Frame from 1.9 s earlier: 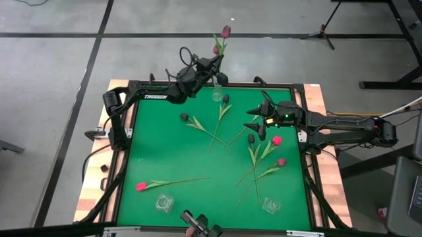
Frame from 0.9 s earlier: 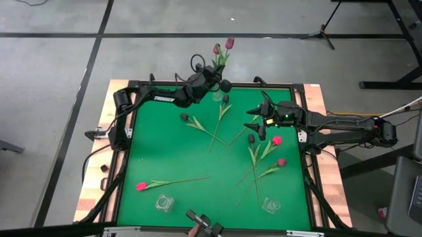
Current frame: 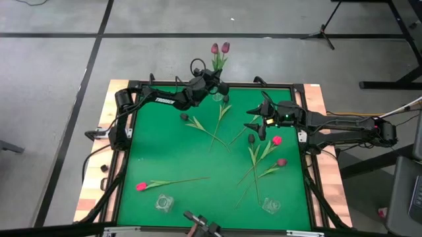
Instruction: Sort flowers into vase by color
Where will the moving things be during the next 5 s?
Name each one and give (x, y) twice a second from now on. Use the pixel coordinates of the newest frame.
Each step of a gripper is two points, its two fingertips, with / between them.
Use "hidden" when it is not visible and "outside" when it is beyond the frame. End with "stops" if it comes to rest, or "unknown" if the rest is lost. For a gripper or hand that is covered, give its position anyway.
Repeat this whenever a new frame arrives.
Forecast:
purple tulip: (263, 176) (263, 176) (263, 176) (263, 176) (263, 176) (263, 176) (263, 176) (263, 176) (263, 173) (262, 170) (263, 162)
black tulip: (255, 163) (255, 163) (255, 163) (255, 163) (255, 163) (255, 163) (255, 163) (254, 163) (252, 161) (250, 160) (243, 156)
robot's left gripper: (222, 69)/(222, 69) (221, 69)/(222, 70) (219, 69)/(224, 72) (218, 71)/(225, 75) (222, 79)/(229, 83) (235, 113)/(240, 120) (236, 140)/(240, 148) (233, 145)/(238, 153) stops
robot's right gripper: (244, 124)/(247, 113) (244, 124)/(247, 113) (244, 124)/(247, 113) (244, 124)/(247, 113) (244, 124)/(247, 113) (251, 144)/(250, 133) (263, 172)/(259, 159) (267, 175)/(263, 163) (267, 170)/(265, 164) (266, 165)/(265, 164) (268, 149)/(268, 149)

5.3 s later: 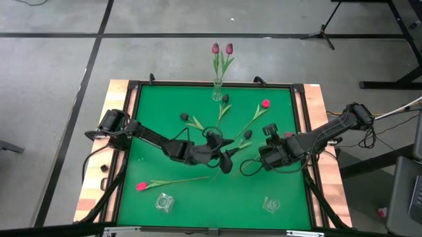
purple tulip: (266, 152) (262, 139) (249, 132) (246, 133) (247, 133) (243, 138) stops
robot's left gripper: (235, 141)/(239, 148) (240, 142)/(242, 148) (241, 146)/(242, 152) (237, 147)/(239, 152) (236, 145)/(238, 150) (237, 149)/(238, 155) (237, 151)/(237, 157) (237, 151)/(237, 157) (236, 151)/(237, 155) (236, 151)/(236, 152) (236, 151)/(236, 151)
robot's right gripper: (268, 141)/(268, 140) (263, 130)/(263, 130) (252, 131)/(251, 131) (247, 132)/(246, 132) (250, 132)/(249, 132) (244, 137)/(243, 137) stops

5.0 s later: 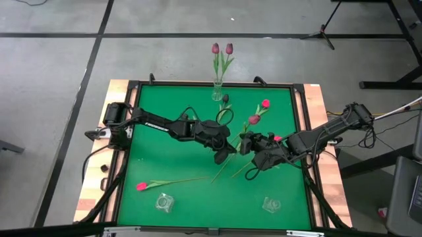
purple tulip: (241, 139) (241, 135) (241, 130) (240, 122) (230, 102) (221, 81) (213, 67) (209, 61) (205, 56) (207, 54) (209, 51)
robot's left gripper: (236, 151)/(236, 151) (237, 151)/(237, 151) (237, 146)/(237, 146) (237, 137)/(237, 137) (234, 111)/(234, 112) (223, 83)/(223, 84) (216, 72)/(216, 72) (209, 65)/(209, 65) (209, 67)/(209, 67) (210, 65)/(210, 65) (213, 67)/(213, 67)
robot's right gripper: (242, 136)/(241, 136) (244, 139)/(238, 138) (245, 139)/(238, 137) (246, 138)/(239, 135) (252, 137)/(246, 130) (251, 154)/(249, 142) (275, 132)/(276, 118) (280, 131)/(281, 117) stops

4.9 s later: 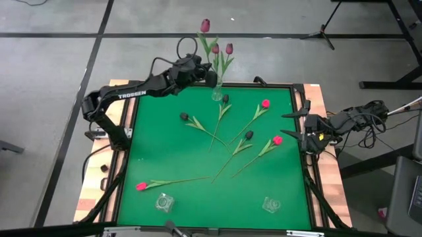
purple tulip: (208, 50) (212, 56) (213, 57) (215, 61) (217, 63) (219, 65) stops
robot's left gripper: (212, 64)/(212, 64) (214, 69)/(214, 69) (214, 72)/(214, 72) (216, 75)/(216, 75) (218, 78)/(218, 78) (219, 80)/(219, 80) (218, 81)/(218, 81) (215, 82)/(219, 84) (216, 91)/(221, 94) (214, 120)/(218, 123) (214, 140)/(217, 144)
robot's right gripper: (280, 131)/(281, 118) (280, 131)/(281, 118) (280, 131)/(281, 118) (280, 132)/(281, 119) (280, 132)/(281, 119) (280, 132)/(281, 119) (280, 133)/(281, 119) (280, 133)/(281, 120) (281, 135)/(281, 122) (275, 143)/(274, 130) (263, 158)/(261, 146)

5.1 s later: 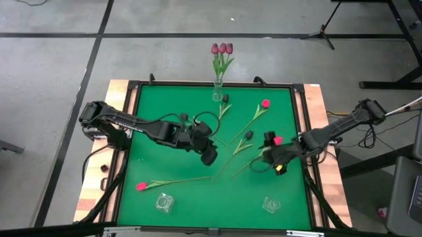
bright pink tulip: (260, 154) (260, 154) (260, 154) (260, 154) (259, 150) (260, 144) (269, 137) (268, 151) (266, 148) (261, 153) (254, 154)
robot's left gripper: (213, 143)/(217, 147) (212, 153)/(214, 158) (211, 155)/(213, 160) (210, 155)/(213, 160) (210, 155)/(213, 160) (210, 155)/(213, 160) (210, 154)/(213, 160) (217, 142)/(221, 146) (235, 149)/(237, 153) (247, 162)/(248, 165) (248, 163)/(249, 166)
robot's right gripper: (263, 161)/(259, 150) (261, 160)/(256, 149) (262, 158)/(257, 148) (263, 155)/(259, 148) (262, 152)/(261, 151) (262, 141)/(262, 141) (267, 136)/(267, 136) (269, 151)/(269, 151) (267, 150)/(266, 149) (261, 155)/(260, 154) (254, 157)/(254, 157)

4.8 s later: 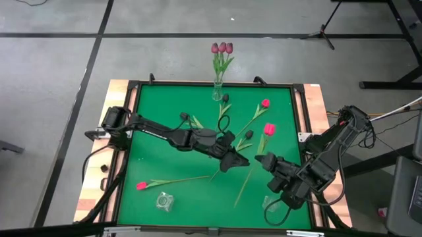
bright pink tulip: (257, 156) (250, 152) (249, 152) (249, 151) (255, 147) (229, 143) (192, 155) (167, 179) (161, 192) (164, 188) (166, 184)
robot's left gripper: (248, 163)/(248, 165) (248, 165)/(248, 168) (248, 164)/(249, 166) (249, 163)/(249, 163) (248, 156)/(248, 156) (234, 145)/(234, 145) (187, 165)/(188, 165) (167, 196)/(167, 196) (168, 194)/(168, 195) (168, 190)/(168, 190) (169, 183)/(170, 184)
robot's right gripper: (257, 157)/(256, 157) (249, 152)/(249, 152) (248, 152)/(248, 152) (249, 153)/(247, 152) (254, 154)/(251, 150) (267, 168)/(266, 160) (272, 171)/(270, 162) stops

